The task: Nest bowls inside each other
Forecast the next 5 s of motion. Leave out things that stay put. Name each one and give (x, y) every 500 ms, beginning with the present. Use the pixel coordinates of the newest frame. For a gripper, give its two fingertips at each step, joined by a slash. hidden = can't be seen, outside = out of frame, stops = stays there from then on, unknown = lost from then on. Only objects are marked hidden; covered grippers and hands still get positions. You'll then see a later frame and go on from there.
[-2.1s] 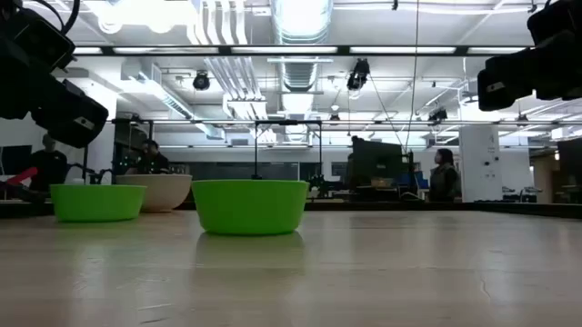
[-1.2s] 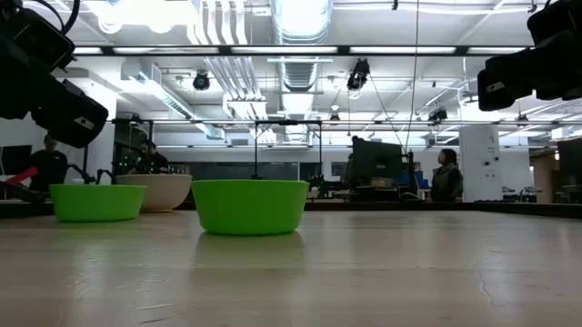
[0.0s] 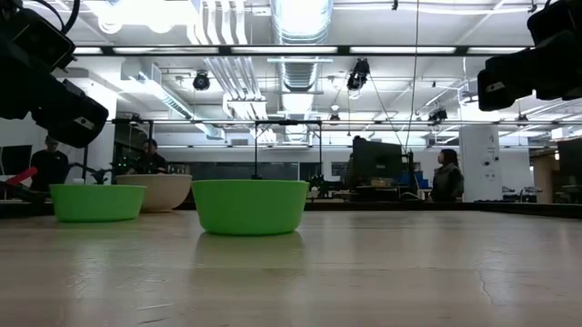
left gripper: (89, 130)/(95, 128) (89, 130)/(95, 128) (89, 130)/(95, 128) (89, 130)/(95, 128) (89, 130)/(95, 128) (89, 130)/(95, 128) (89, 130)/(94, 128) (88, 125)/(93, 124) (92, 102)/(98, 100) (106, 81)/(110, 78) (107, 72)/(112, 69)

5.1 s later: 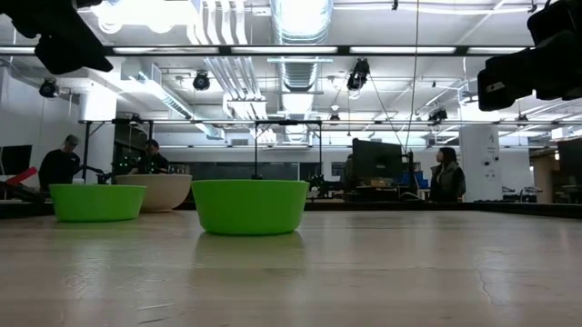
left gripper: (107, 71)/(112, 68) (109, 89)/(114, 86) (110, 100)/(115, 93) (111, 110)/(115, 99) (113, 121)/(116, 106) (108, 147)/(118, 133) (123, 167)/(130, 154) (117, 184)/(125, 173) (118, 199)/(120, 188) (115, 206)/(114, 196) (112, 206)/(111, 200)

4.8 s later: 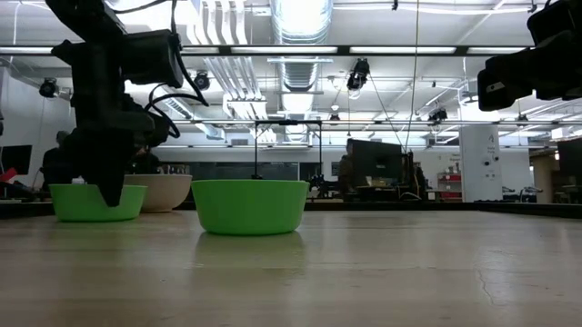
green bowl: (98, 203) (99, 202) (108, 193) (120, 175) (125, 158) (130, 141) (136, 122) (145, 98) (154, 78) (152, 83) (150, 99)
left gripper: (113, 206)/(112, 199) (113, 204)/(113, 201) (123, 192)/(122, 188) (136, 165)/(135, 162) (140, 146)/(139, 143) (143, 128)/(142, 124) (147, 107)/(146, 103) (152, 83)/(152, 79) (158, 65)/(159, 61) (160, 73)/(161, 70) (163, 91)/(164, 88)

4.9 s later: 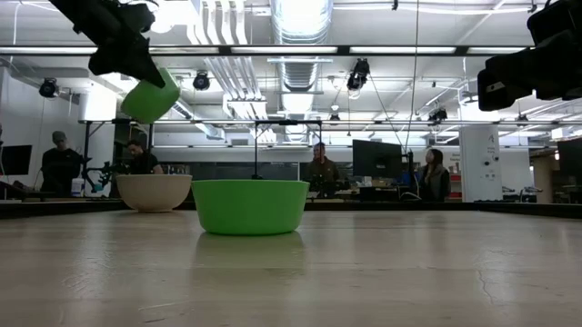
green bowl: (151, 96) (148, 112) (147, 126) (151, 138) (151, 149) (150, 161) (149, 171) (148, 181) hidden hidden hidden
left gripper: (163, 87)/(164, 84) (163, 104)/(165, 102) (166, 119)/(169, 117) (171, 131)/(174, 129) (172, 142)/(175, 141) (171, 154)/(174, 153) (170, 166)/(173, 165) (169, 177)/(173, 176) (169, 182)/(174, 181) (168, 185)/(177, 184) (168, 186)/(178, 184)

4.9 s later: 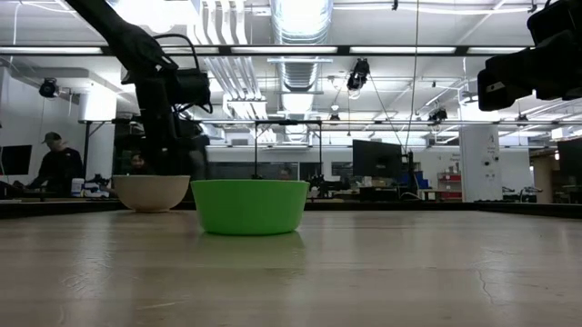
left gripper: (167, 188)/(178, 186) (168, 178)/(179, 177) (170, 168)/(180, 167) (175, 158)/(185, 156) (183, 147)/(193, 144) (188, 135)/(198, 131) (193, 123)/(203, 118) (194, 113)/(202, 106) (192, 104)/(198, 94) (187, 91)/(195, 77) (204, 119)/(214, 106)

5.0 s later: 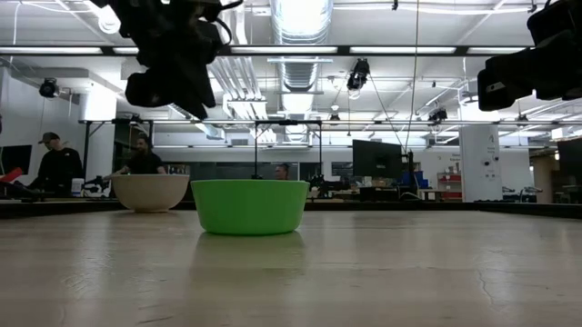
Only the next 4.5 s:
green bowl: (250, 206) (250, 206) (250, 206) (250, 206) (250, 206) (250, 206) (243, 204) (234, 202) (225, 199) (236, 174)
left gripper: (204, 119)/(214, 106) (201, 140)/(214, 127) (201, 156)/(215, 144) (199, 168)/(215, 158) (194, 175)/(211, 164) (189, 181)/(206, 171) (188, 185)/(203, 178) (188, 189)/(199, 184) (188, 193)/(195, 190) (197, 172)/(202, 170)

